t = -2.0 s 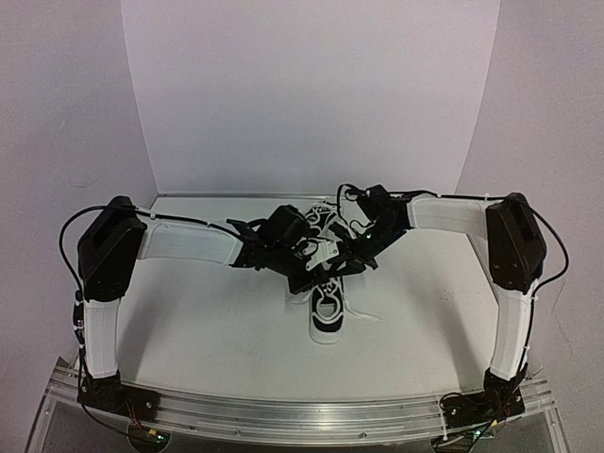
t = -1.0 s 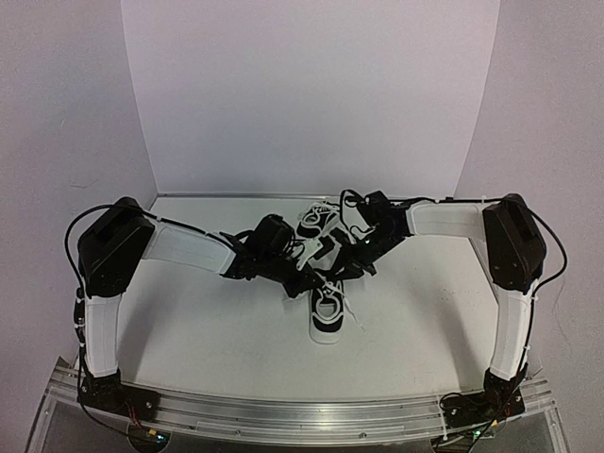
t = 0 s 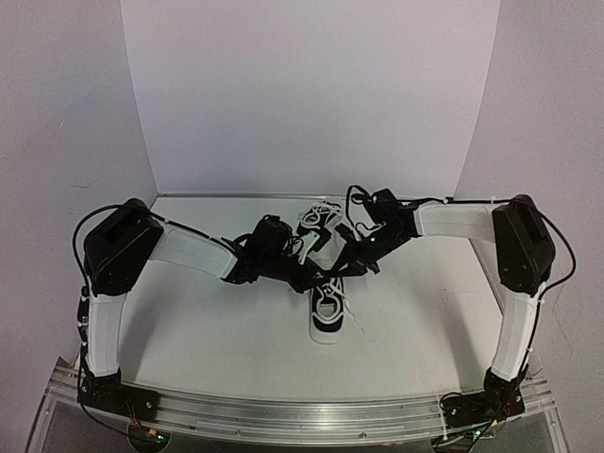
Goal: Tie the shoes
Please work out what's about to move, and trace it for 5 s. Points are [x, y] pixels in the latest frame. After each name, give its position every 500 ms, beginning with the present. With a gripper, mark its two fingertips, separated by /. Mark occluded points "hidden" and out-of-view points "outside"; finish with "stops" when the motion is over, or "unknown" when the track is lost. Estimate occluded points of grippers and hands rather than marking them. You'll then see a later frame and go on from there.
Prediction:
left gripper: [330, 281]/[328, 275] [330, 286]/[330, 274] [332, 283]/[330, 274] [332, 282]/[333, 272] [332, 282]/[337, 271] [332, 282]/[337, 271] [332, 282]/[337, 271] [332, 282]/[337, 271] [329, 283]/[331, 277] [316, 275]/[317, 273] [309, 271]/[310, 268]
right gripper: [329, 274]/[331, 277] [325, 278]/[327, 281] [326, 270]/[329, 275] [333, 269]/[338, 275] [339, 272]/[345, 279] [336, 275]/[341, 280] [334, 277]/[339, 283] stops

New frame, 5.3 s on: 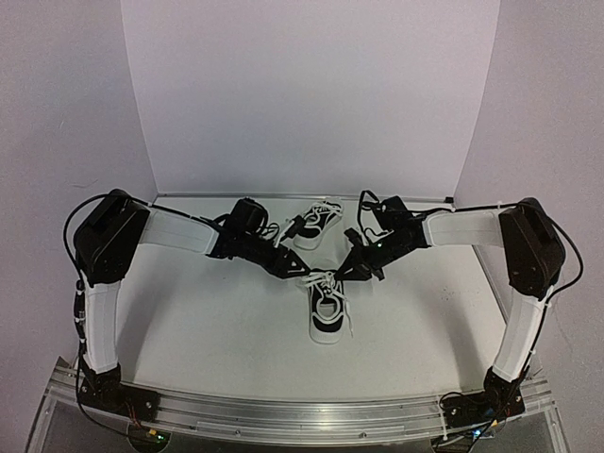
left gripper: [310, 274]/[311, 271] [319, 276]/[322, 271] [317, 285]/[318, 281] [312, 282]/[313, 279] [304, 283]/[305, 280] [298, 286]/[300, 282] [297, 285]/[299, 281] [293, 286]/[295, 283] [293, 285]/[295, 281] [296, 281]/[298, 277] [298, 295]/[300, 292]
right gripper: [334, 277]/[336, 280] [334, 277]/[336, 280] [335, 277]/[337, 281] [343, 277]/[345, 281] [353, 281]/[355, 284] [363, 285]/[365, 288] [367, 288]/[369, 292] [371, 290]/[373, 294] [366, 285]/[370, 290] [351, 274]/[361, 282] [346, 279]/[356, 287]

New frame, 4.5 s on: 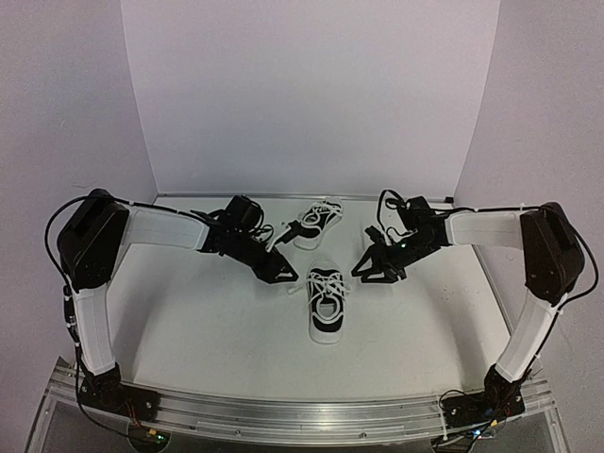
left gripper: [296, 280]/[298, 277] [298, 294]/[300, 291] [306, 305]/[307, 302] [311, 307]/[312, 303] [316, 291]/[317, 289] [333, 295]/[335, 292] [356, 308]/[359, 305] [308, 254]/[311, 250] [305, 266]/[308, 262] [310, 272]/[312, 269] [309, 269]/[311, 265]
right gripper: [351, 274]/[361, 281] [346, 278]/[356, 287] [340, 282]/[349, 290] [336, 282]/[345, 290] [335, 285]/[344, 292] [338, 284]/[347, 290] [343, 281]/[353, 287] [347, 275]/[358, 283] [346, 280]/[356, 288] [342, 279]/[351, 289] [344, 285]/[348, 289]

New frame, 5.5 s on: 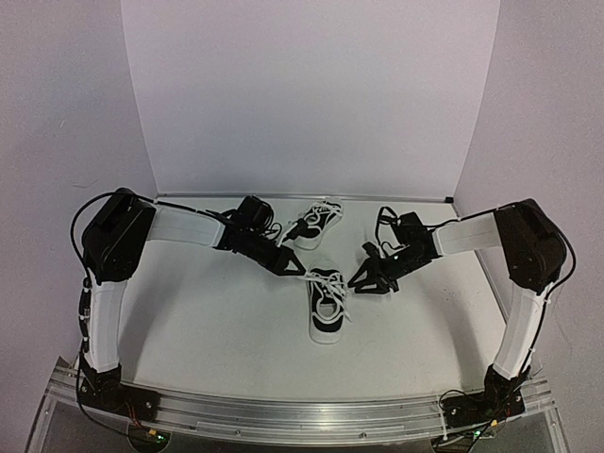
black sneaker with white laces: [326, 302] [326, 302] [325, 302] [325, 302] [325, 302] [325, 302] [325, 302] [325, 302] [324, 302] [321, 292] [354, 232]
left gripper: [304, 275]/[306, 272] [304, 275]/[306, 272] [301, 273]/[303, 270] [294, 272]/[295, 269] [289, 277]/[291, 274] [314, 282]/[316, 278] [327, 309]/[330, 305] [306, 286]/[309, 282] [287, 262]/[290, 259] [286, 261]/[289, 257] [284, 256]/[286, 253]
right gripper: [347, 285]/[355, 293] [343, 287]/[350, 294] [343, 287]/[346, 291] [353, 288]/[356, 291] [361, 291]/[363, 293] [334, 246]/[336, 250] [314, 266]/[316, 270] [320, 287]/[332, 291] [328, 304]/[347, 309] [333, 302]/[338, 305] [364, 244]/[368, 248]

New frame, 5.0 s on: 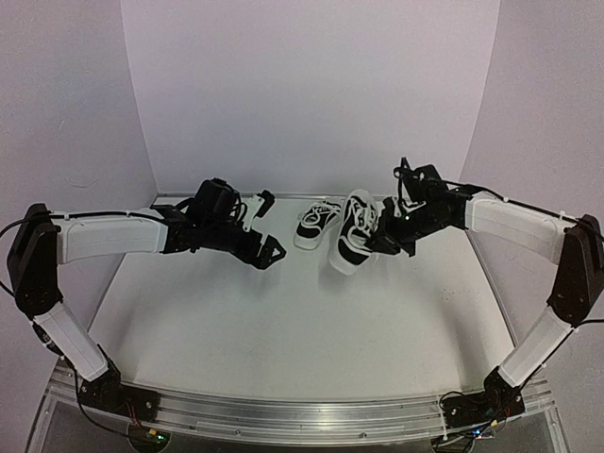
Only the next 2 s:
left gripper: [284, 256]/[286, 253] [273, 229]/[275, 226] [262, 202]/[265, 200] [250, 182]/[253, 179] [223, 246]/[224, 243]
right gripper: [364, 244]/[368, 248] [360, 222]/[371, 231] [356, 200]/[374, 214] [353, 184]/[379, 203] [369, 252]/[394, 261]

